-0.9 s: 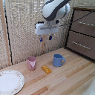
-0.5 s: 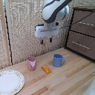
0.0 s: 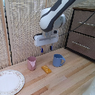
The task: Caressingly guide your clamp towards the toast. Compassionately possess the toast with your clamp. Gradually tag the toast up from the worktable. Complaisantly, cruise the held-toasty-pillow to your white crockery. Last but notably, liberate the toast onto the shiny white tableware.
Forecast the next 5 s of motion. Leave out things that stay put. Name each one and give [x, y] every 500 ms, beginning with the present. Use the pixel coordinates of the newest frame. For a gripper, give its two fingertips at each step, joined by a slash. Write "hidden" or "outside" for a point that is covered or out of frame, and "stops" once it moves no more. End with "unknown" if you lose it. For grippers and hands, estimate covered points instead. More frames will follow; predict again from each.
golden toast piece: [46, 69] [46, 69] [46, 69] [46, 69] [46, 69] [46, 69] [45, 58] [37, 55] [29, 53] [20, 51] [10, 62]
pink mug: [32, 63] [32, 63] [32, 63] [31, 62] stops
gripper: [51, 49]/[43, 51] [50, 57]/[42, 59] [50, 63]/[43, 66] [50, 68]/[43, 70] [50, 68]/[43, 70] [49, 67]/[44, 69] [47, 56]/[42, 58] [42, 47]/[37, 48] [34, 42]/[27, 43] [24, 49]/[16, 50] [12, 61]/[3, 61]

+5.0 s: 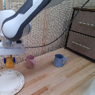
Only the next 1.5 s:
golden toast piece: [10, 62] [6, 71] [8, 75] [9, 79]
gripper: [12, 61]/[3, 61] [7, 71]/outside [8, 80]/outside [10, 80]/[1, 83]

